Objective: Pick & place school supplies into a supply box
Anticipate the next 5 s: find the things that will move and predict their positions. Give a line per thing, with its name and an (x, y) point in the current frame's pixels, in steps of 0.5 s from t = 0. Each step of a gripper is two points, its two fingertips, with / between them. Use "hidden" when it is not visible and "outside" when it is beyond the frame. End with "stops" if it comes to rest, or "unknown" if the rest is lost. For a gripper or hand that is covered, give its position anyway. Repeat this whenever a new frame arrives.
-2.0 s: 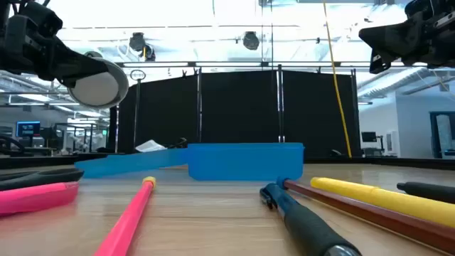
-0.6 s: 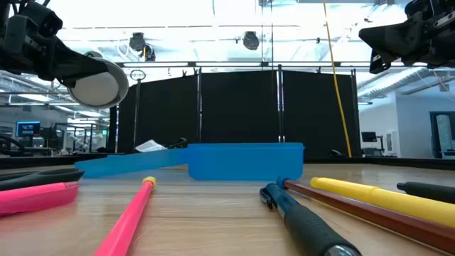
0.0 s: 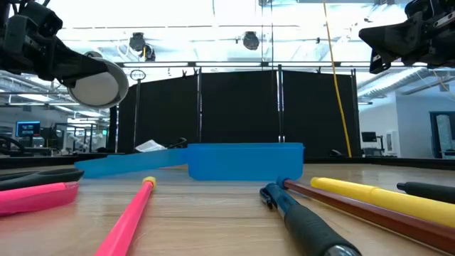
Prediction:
robot's left gripper: (108, 68)/(106, 67) (108, 68)/(106, 67) (108, 68)/(106, 67) (108, 68)/(106, 67) (108, 68)/(106, 67) (109, 62)/(107, 60) (108, 34)/(107, 32) (109, 39)/(108, 37) (108, 36)/(107, 35) (106, 25)/(106, 24) (107, 30)/(107, 29)
robot's right gripper: (362, 46)/(362, 46) (362, 46)/(362, 46) (362, 46)/(362, 46) (362, 46)/(362, 46) (362, 44)/(362, 44) (362, 42)/(362, 42) (346, 38)/(345, 39) (311, 2)/(312, 12) (392, 43)/(404, 50) (454, 68)/outside outside

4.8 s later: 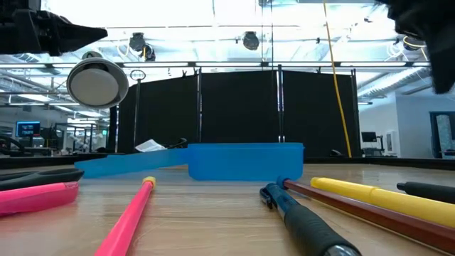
robot's left gripper: (108, 33)/(107, 32) (106, 25)/(106, 24) stops
robot's right gripper: outside outside outside outside outside outside outside outside (440, 142)/(443, 143) (448, 159)/outside outside

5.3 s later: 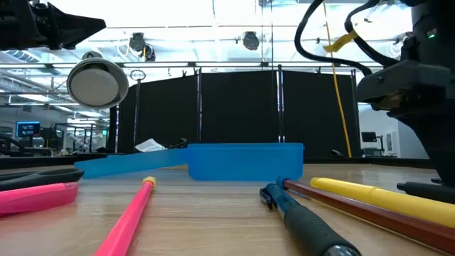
robot's left gripper: (106, 23)/(105, 22) (106, 24)/(105, 23) (106, 24)/(105, 23) (106, 24)/(105, 23) (106, 24)/(105, 23) (106, 24)/(105, 23) (106, 24)/(105, 23) (107, 29)/(106, 29) (108, 36)/(107, 35) stops

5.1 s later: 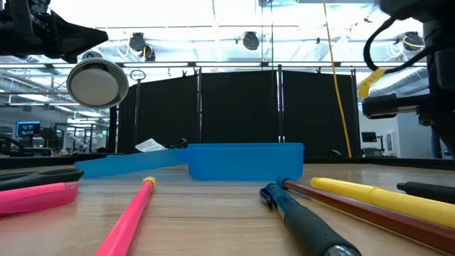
black retractable pen: hidden (449, 181) (448, 181) (445, 181) (444, 182) (445, 182) (417, 181) (377, 178) stops
black marker: (432, 192) (431, 192) (431, 192) (431, 192) (431, 192) (425, 192) (415, 192) stops
robot's left gripper: (108, 36)/(107, 35) (108, 36)/(107, 34) (108, 36)/(107, 34) (108, 35)/(107, 34) (108, 36)/(107, 34) (108, 36)/(107, 34) (108, 36)/(107, 34) (108, 35)/(107, 33) (115, 47)/(114, 44) (131, 62)/(130, 60) (140, 64)/(141, 61)
robot's right gripper: outside outside outside outside/(443, 197) outside outside outside (435, 149)/(434, 149) (388, 84)/(388, 84) (367, 53)/(367, 53) (384, 55)/(384, 55)

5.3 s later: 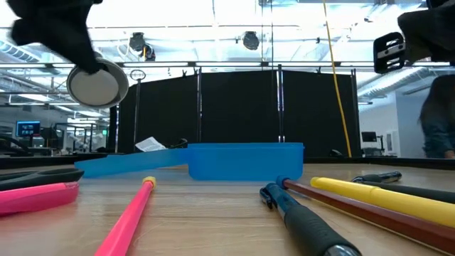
black-handled scissors: (32, 179) (32, 179) (32, 179) (34, 180) (32, 180) (37, 177) (77, 78) (203, 82) (232, 101) (239, 126) (238, 142)
robot's left gripper: (93, 80)/(96, 77) (39, 159)/(63, 156) (20, 164)/(76, 153) (22, 194)/(62, 196) (41, 200)/(54, 202) (63, 170)/(72, 169) (154, 71)/(160, 64) (218, 85)/(223, 80) (246, 111)/(252, 108) (247, 134)/(254, 133) (248, 140)/(254, 139)
robot's right gripper: (409, 33)/(409, 33) (412, 46)/(412, 46) (412, 47)/(412, 47) (412, 48)/(412, 48) (412, 48)/(412, 48) (412, 48)/(412, 48) (412, 48)/(412, 48) (411, 42)/(411, 42) stops

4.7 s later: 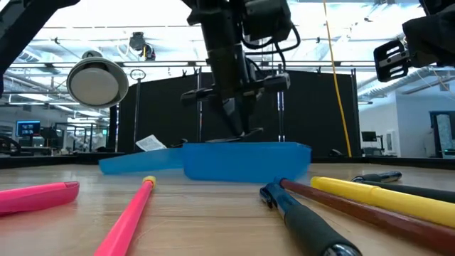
black-handled scissors: (235, 138) (239, 144) (238, 162) (234, 169) stops
blue plastic supply box: (218, 161) (216, 160) (214, 161) (209, 161) stops
robot's left gripper: (243, 139)/(249, 139) (250, 144)/(256, 143) (255, 162)/(261, 162) (238, 167)/(244, 167) (247, 166)/(266, 166) (238, 126)/(259, 123) (125, 66)/(145, 61) (81, 8)/(82, 8) (80, 107)/(92, 99) (19, 165)/(80, 143) outside/(43, 233)
robot's right gripper: (411, 42)/(411, 42) (411, 40)/(411, 40) (411, 40)/(411, 40) (411, 40)/(411, 40) (411, 40)/(411, 40) (411, 41)/(411, 41) (412, 49)/(412, 49) (434, 26)/(434, 26) stops

